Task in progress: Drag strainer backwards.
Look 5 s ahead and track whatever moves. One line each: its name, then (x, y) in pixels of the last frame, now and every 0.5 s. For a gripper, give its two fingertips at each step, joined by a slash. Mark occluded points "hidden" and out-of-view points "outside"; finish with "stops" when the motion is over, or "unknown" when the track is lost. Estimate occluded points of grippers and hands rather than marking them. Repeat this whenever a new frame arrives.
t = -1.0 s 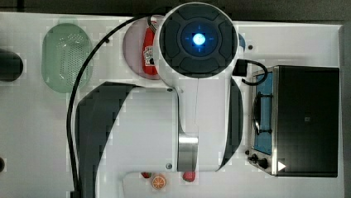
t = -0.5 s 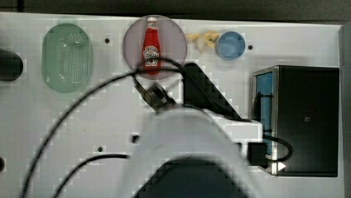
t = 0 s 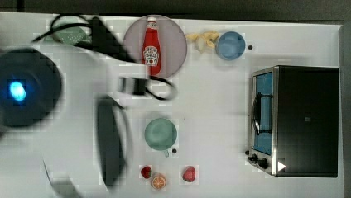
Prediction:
green oval strainer: (67, 58) (67, 58) (67, 58) (67, 58) (69, 65) (71, 78) (70, 89) (70, 101) (70, 114) (70, 129) (69, 144)
gripper: (122, 90)/(96, 59) (78, 104)/(65, 79) (57, 94)/(54, 68) (64, 84)/(65, 61) (75, 90)/(76, 69) (70, 100)/(70, 79) (72, 114)/(73, 93) (71, 125)/(70, 103) (69, 140)/(68, 118) (66, 157)/(66, 134) (64, 174)/(63, 150)

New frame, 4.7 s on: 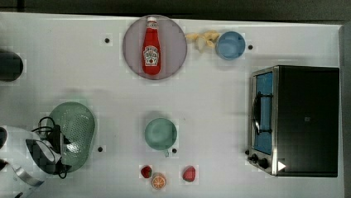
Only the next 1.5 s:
green oval strainer: (69, 137) (68, 149) (69, 156) (69, 157)
gripper: (63, 165)/(63, 142) (65, 179)/(65, 156) (59, 184)/(58, 161) (46, 166)/(42, 141)

